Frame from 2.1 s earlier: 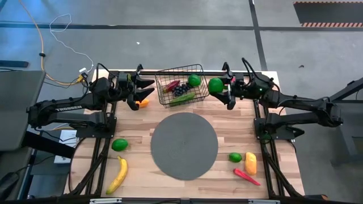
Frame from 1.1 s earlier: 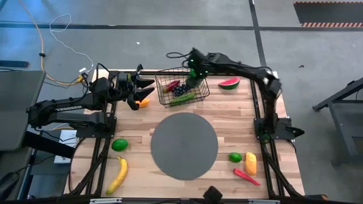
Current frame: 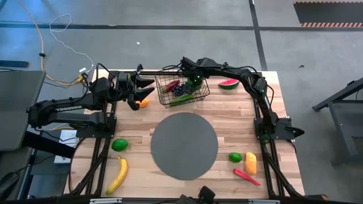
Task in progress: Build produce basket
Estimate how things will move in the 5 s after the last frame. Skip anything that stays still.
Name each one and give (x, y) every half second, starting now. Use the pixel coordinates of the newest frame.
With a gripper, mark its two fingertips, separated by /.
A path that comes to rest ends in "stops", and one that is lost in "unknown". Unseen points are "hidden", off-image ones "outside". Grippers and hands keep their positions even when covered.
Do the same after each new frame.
robot's right gripper: (190, 90)/(197, 83) (191, 92)/(199, 85) (190, 92)/(198, 84) (191, 88)/(197, 77) (205, 88)/(209, 80) (209, 87)/(213, 78) (209, 92)/(210, 80) (209, 95)/(210, 86) (232, 142)/(239, 133) (237, 156)/(246, 145) (234, 163)/(242, 152)

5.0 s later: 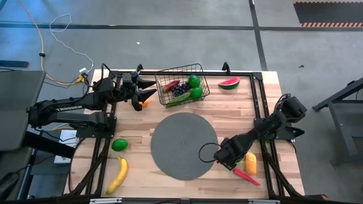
small green lime: hidden (235, 158) (235, 159) (234, 158) hidden hidden (214, 109) (213, 105) (211, 102) (202, 94) (183, 86)
robot's left gripper: (156, 82)/(157, 89) (156, 82)/(157, 88) (155, 82)/(157, 88) (155, 82)/(157, 88) (155, 80)/(156, 87) (155, 80)/(156, 87) (155, 81)/(156, 87) (156, 83)/(156, 89) (156, 83)/(156, 89) (154, 81)/(153, 87) (151, 78)/(150, 85)
robot's right gripper: (234, 163)/(242, 152) (228, 164)/(236, 152) (231, 164)/(236, 155) (233, 162)/(235, 156) (232, 152)/(234, 146) (221, 130)/(224, 124) (211, 109)/(212, 105) (208, 101)/(208, 96) (208, 102)/(207, 97) (200, 99)/(201, 94) (175, 83)/(178, 79)

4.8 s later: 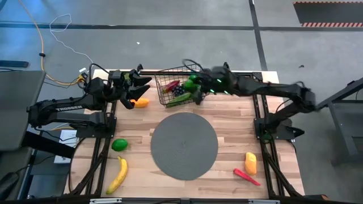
small green lime: (190, 86) (173, 87) (169, 90) (168, 92) (168, 93) stops
robot's left gripper: (151, 78)/(150, 85) (152, 78)/(150, 85) (151, 78)/(150, 85) (152, 79)/(150, 86) (152, 79)/(150, 86) (152, 79)/(151, 86) (152, 79)/(151, 85) (155, 83)/(155, 90) stops
robot's right gripper: (185, 88)/(187, 82) (167, 88)/(171, 85) (166, 93)/(170, 91) (166, 92)/(171, 90) (164, 93)/(170, 89) (184, 89)/(188, 80) (202, 100)/(206, 92) (213, 97)/(214, 87) (211, 98)/(212, 88) (211, 98)/(212, 88) (212, 108)/(212, 104)

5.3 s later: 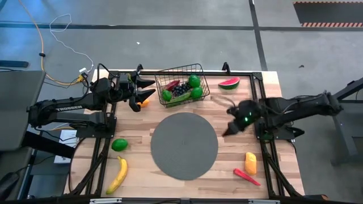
yellow-orange mango: (251, 163) (251, 163) (250, 164) (251, 165) (252, 166) (252, 167) (253, 167) (234, 151) (215, 120) (208, 98) (209, 97)
robot's right gripper: (223, 137)/(227, 135) (245, 161)/(255, 160) (248, 161)/(259, 160) (247, 160)/(258, 160) (246, 162)/(257, 161) (247, 162)/(256, 161) (248, 162)/(256, 161) (229, 152)/(235, 149) (205, 111)/(205, 106) (206, 96)/(207, 90) (206, 97)/(207, 91)

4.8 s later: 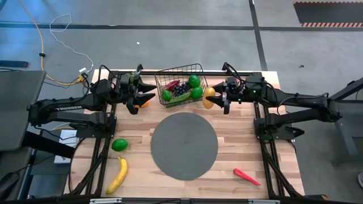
yellow-orange mango: (209, 97) (209, 97) (193, 86) (185, 87) (187, 89) (185, 90) stops
robot's right gripper: (206, 97)/(207, 91) (206, 97)/(207, 91) (186, 80)/(191, 74) (177, 87)/(182, 82) (181, 88)/(187, 84) (180, 90)/(186, 87) (178, 90)/(185, 85) (185, 81)/(194, 74) (193, 81)/(202, 73) (211, 77)/(221, 74) (211, 84)/(220, 84)

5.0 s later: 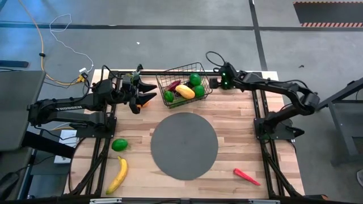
robot's left gripper: (157, 87)/(157, 93) (157, 87)/(157, 93) (157, 87)/(157, 93) (157, 87)/(157, 93) (157, 87)/(157, 94) (157, 88)/(157, 94) (157, 88)/(157, 94) (157, 88)/(157, 94) (157, 88)/(157, 94) (158, 87)/(158, 93) (160, 108)/(158, 118)
robot's right gripper: (211, 84)/(220, 84) (211, 88)/(213, 88) (207, 96)/(208, 96) (215, 98)/(215, 97) (217, 93)/(217, 92) (213, 92)/(216, 84) (212, 92)/(215, 83) (212, 94)/(215, 84) stops

